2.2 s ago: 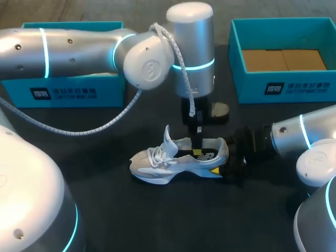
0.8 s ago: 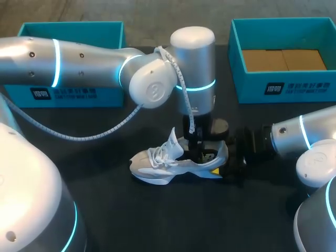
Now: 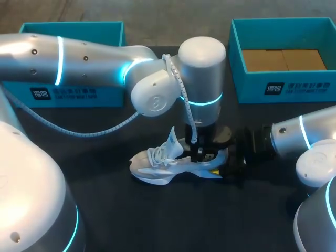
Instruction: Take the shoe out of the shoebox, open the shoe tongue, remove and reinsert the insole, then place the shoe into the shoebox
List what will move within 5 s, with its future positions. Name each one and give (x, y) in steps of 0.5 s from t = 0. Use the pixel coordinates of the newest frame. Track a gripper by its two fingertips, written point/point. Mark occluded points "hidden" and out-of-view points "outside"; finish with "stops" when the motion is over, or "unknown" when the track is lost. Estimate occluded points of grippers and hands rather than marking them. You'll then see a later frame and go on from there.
blue and black insole: (182, 159) (182, 159) (182, 158) (183, 157) (184, 156) (188, 153) (191, 152) stops
robot's left gripper: (197, 163)/(197, 164) (196, 163)/(196, 164) (194, 159)/(194, 159) (190, 152)/(189, 153) (193, 148)/(192, 148) (200, 148)/(200, 149) (206, 145)/(202, 152) (205, 147)/(201, 161) (206, 148)/(203, 161) (205, 149)/(204, 164) (206, 147)/(206, 162)

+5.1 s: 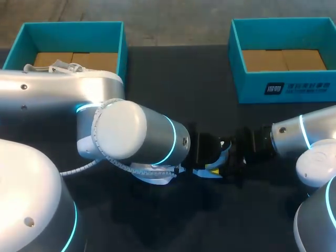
blue and black insole: (192, 152) (192, 152) (192, 152) (193, 151) (196, 148) (199, 144) (203, 138) (206, 128) (208, 117) (209, 107) (209, 99)
robot's left gripper: (206, 146)/(205, 162) (207, 146)/(207, 160) (206, 147)/(206, 155) (209, 152)/(209, 153) (213, 145)/(213, 146) (214, 135)/(214, 136) (216, 128)/(216, 129) (218, 118)/(218, 119) (219, 107)/(219, 108) (220, 94)/(219, 95) (218, 90)/(218, 92)

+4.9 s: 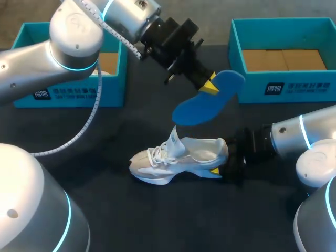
blue and black insole: (209, 99) (212, 96) (213, 95) (212, 99) (208, 110) (202, 112) (196, 108) (193, 103) stops
robot's left gripper: (218, 90)/(218, 91) (219, 90)/(218, 91) (225, 82)/(224, 83) (216, 76)/(215, 77) (211, 82)/(210, 82) (201, 83)/(201, 83) (198, 80)/(197, 80) (194, 77)/(193, 77) stops
robot's right gripper: (210, 171)/(210, 151) (210, 171)/(210, 151) (210, 171)/(210, 151) (210, 171)/(210, 151) (210, 171)/(210, 151) (210, 171)/(210, 151) (210, 171)/(210, 151) (210, 171)/(210, 151) (210, 172)/(210, 149) (212, 172)/(212, 149) (216, 166)/(216, 142)

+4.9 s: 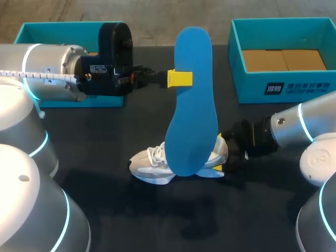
robot's right gripper: (215, 168)/(215, 144) (218, 161)/(218, 136) (217, 158)/(216, 133) (216, 152)/(216, 127) (216, 153)/(215, 128) (214, 153)/(212, 127) (214, 153)/(213, 128) (214, 153)/(213, 127) (214, 153)/(213, 127) (206, 145)/(206, 120) (199, 149)/(196, 126)

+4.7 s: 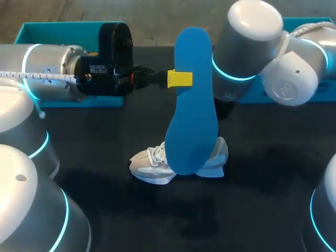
white sneaker: (179, 160) (179, 160) (179, 160) (178, 159) (177, 159) (174, 156) (175, 147) (181, 137) (183, 132) (181, 138) (181, 142)
robot's right gripper: (203, 145)/(201, 121) (195, 153)/(193, 130) (192, 156)/(191, 135) (194, 152)/(193, 143) (191, 147)/(190, 146) (192, 149)/(192, 148) (193, 141)/(194, 140) (198, 139)/(199, 138) (197, 139)/(198, 139) (194, 145)/(195, 145) (192, 148)/(196, 148)

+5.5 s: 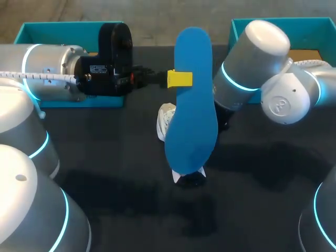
blue and black insole: (192, 104) (192, 104) (192, 104) (192, 104) (192, 104) (192, 104) (189, 99) (185, 91) (182, 85) (184, 82) (185, 80)
robot's left gripper: (193, 78)/(192, 78) (193, 78)/(192, 78) (193, 78)/(192, 78) (193, 78)/(192, 78) (193, 78)/(192, 78) (193, 78)/(192, 78) (194, 82)/(193, 83) (186, 84)/(186, 85) (181, 78)/(180, 80) stops
robot's right gripper: (181, 142)/(203, 143) (185, 137)/(209, 139) (185, 136)/(209, 138) (187, 122)/(209, 129) (201, 98)/(214, 113) (214, 82)/(219, 102) (214, 75)/(212, 97) stops

